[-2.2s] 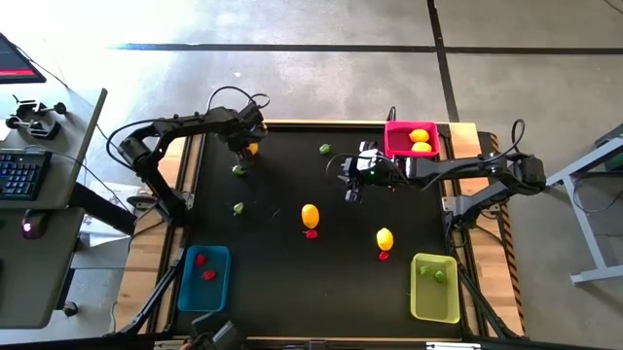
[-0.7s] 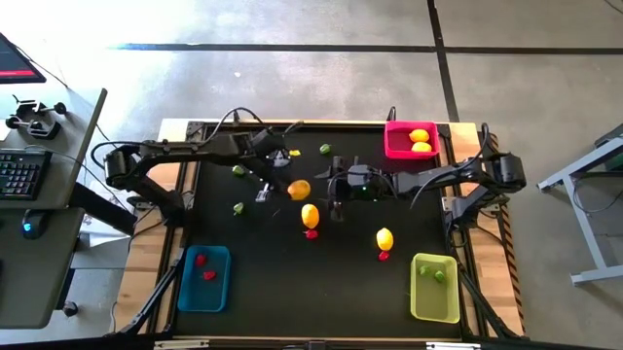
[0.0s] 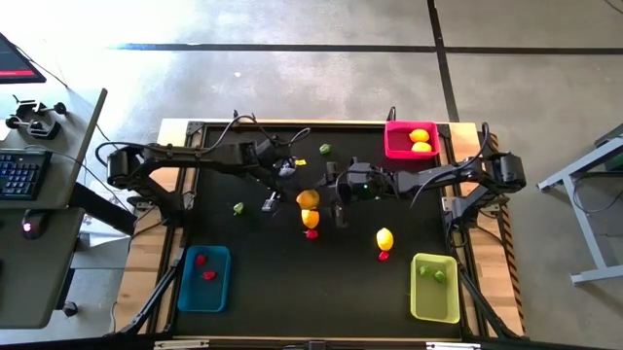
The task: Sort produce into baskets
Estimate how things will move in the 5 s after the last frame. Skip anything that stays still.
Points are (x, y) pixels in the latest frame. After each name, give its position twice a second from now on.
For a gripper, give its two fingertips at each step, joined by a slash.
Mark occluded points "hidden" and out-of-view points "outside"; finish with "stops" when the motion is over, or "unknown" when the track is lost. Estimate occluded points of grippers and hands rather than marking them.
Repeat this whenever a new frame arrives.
yellow lemon: (308, 199) (309, 199) (325, 184) (372, 141) hidden hidden hidden hidden (394, 143) (394, 143) hidden
right gripper: (314, 209)/(312, 186) (314, 207)/(312, 191) (326, 192)/(327, 174) (369, 148)/(376, 134) (390, 142)/(399, 130) (390, 147)/(399, 134) (389, 149)/(399, 135) (388, 148)/(400, 133) (388, 147)/(401, 132) (386, 157)/(397, 139) (380, 191)/(385, 170)

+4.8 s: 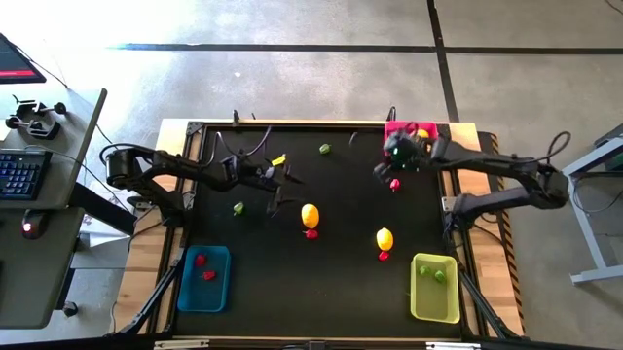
red strawberry: (384, 256) (384, 256) (384, 256) hidden hidden hidden (328, 224) (318, 207) (309, 196) stops
right gripper: (381, 171)/(389, 151) (379, 221)/(379, 199) (387, 256)/(381, 239) (388, 259)/(379, 245) (387, 260)/(379, 250) (380, 258)/(375, 252) (350, 242)/(347, 236) (320, 210)/(319, 205) (311, 199)/(311, 194) stops

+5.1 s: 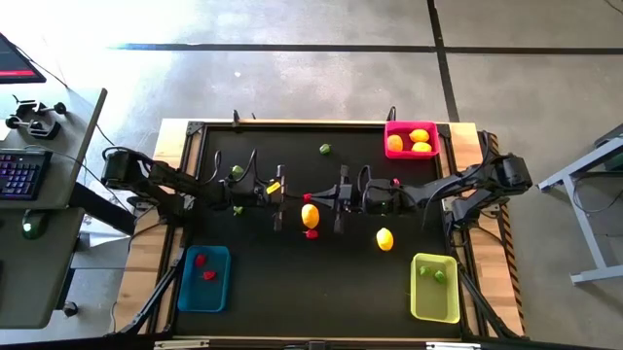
red strawberry: (307, 197) (299, 199) (265, 229) (217, 259) hidden (198, 273) hidden (198, 273) stops
left gripper: (306, 199)/(306, 195) (298, 201)/(299, 197) (263, 231)/(265, 227) (214, 261)/(219, 258) (199, 270)/(204, 268) (191, 274)/(206, 271) (195, 269)/(213, 266) (218, 242)/(233, 234) (237, 206)/(250, 194) (242, 191)/(255, 180) (237, 183)/(251, 172)
right gripper: (309, 199)/(309, 194) (308, 194)/(311, 178) (316, 174)/(322, 157) (318, 169)/(325, 154) stops

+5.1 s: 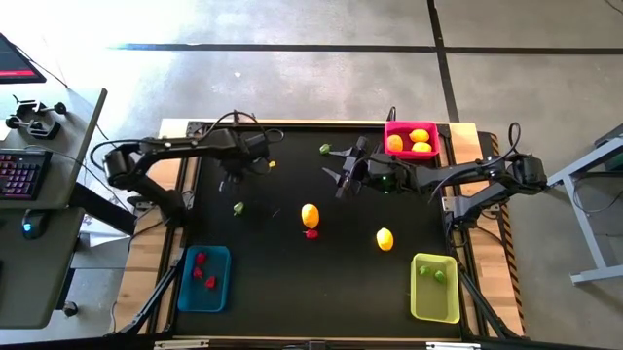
small green pepper: hidden (238, 170) (238, 170) (239, 171) (240, 172) (251, 171) (281, 168) (301, 170) (309, 180) (313, 190) (314, 192)
left gripper: (237, 182)/(250, 170) (233, 178)/(248, 166) (234, 176)/(245, 166) (236, 175)/(243, 168) (238, 175)/(243, 169) (249, 173)/(253, 168) (279, 171)/(282, 165) (299, 173)/(300, 168) (307, 183)/(308, 178) (311, 193)/(312, 188) (312, 194)/(313, 190)
right gripper: (322, 168)/(329, 153) (322, 168)/(329, 153) (322, 168)/(329, 153) (322, 168)/(329, 153) (322, 169)/(329, 153) (322, 174)/(326, 158) (319, 181)/(323, 164) (319, 182)/(322, 165) (316, 187)/(318, 169) (312, 196)/(314, 179) (312, 197)/(312, 184)

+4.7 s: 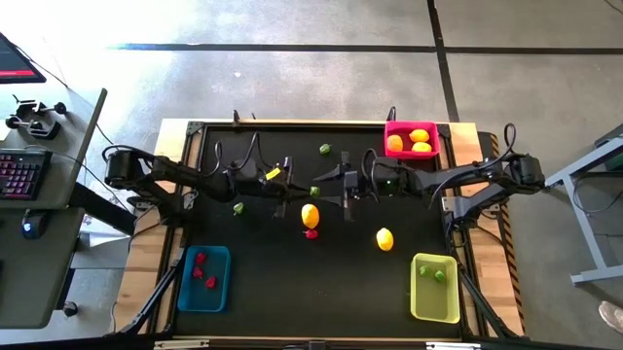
small green pepper: (314, 192) (314, 192) (314, 192) hidden hidden hidden hidden hidden hidden (415, 286) (415, 286)
left gripper: (312, 194)/(313, 190) (312, 194)/(313, 190) (311, 197)/(315, 186) (311, 196)/(316, 183) (310, 195)/(316, 182) (306, 189)/(312, 176) (306, 187)/(312, 174) (307, 186)/(313, 173) (306, 184)/(311, 173) (300, 184)/(304, 176) (296, 186)/(298, 178)
right gripper: (312, 198)/(312, 180) (311, 195)/(311, 187) (314, 196)/(314, 191) (337, 211)/(336, 205) (391, 258)/(389, 253) (417, 281)/(413, 277) (421, 285)/(414, 279) (422, 287)/(411, 279) (422, 286)/(408, 275) (399, 262)/(390, 245) (386, 249)/(381, 229)

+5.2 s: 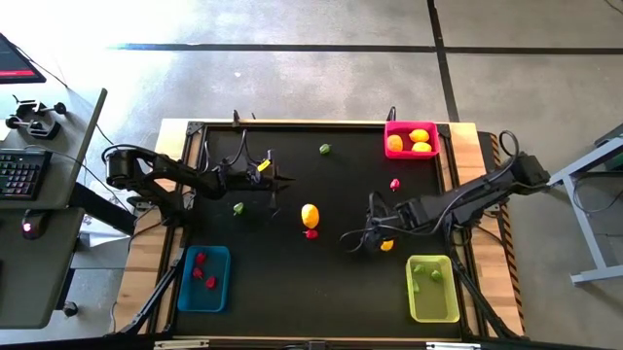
yellow lemon: (385, 239) (385, 239) (386, 238) (384, 234) hidden hidden (405, 136) stops
right gripper: (385, 248)/(381, 227) (386, 249)/(383, 228) (386, 247)/(382, 229) (384, 229)/(382, 212) (383, 161)/(389, 145) (388, 146)/(397, 131) (395, 144)/(405, 130) (396, 143)/(407, 129) stops

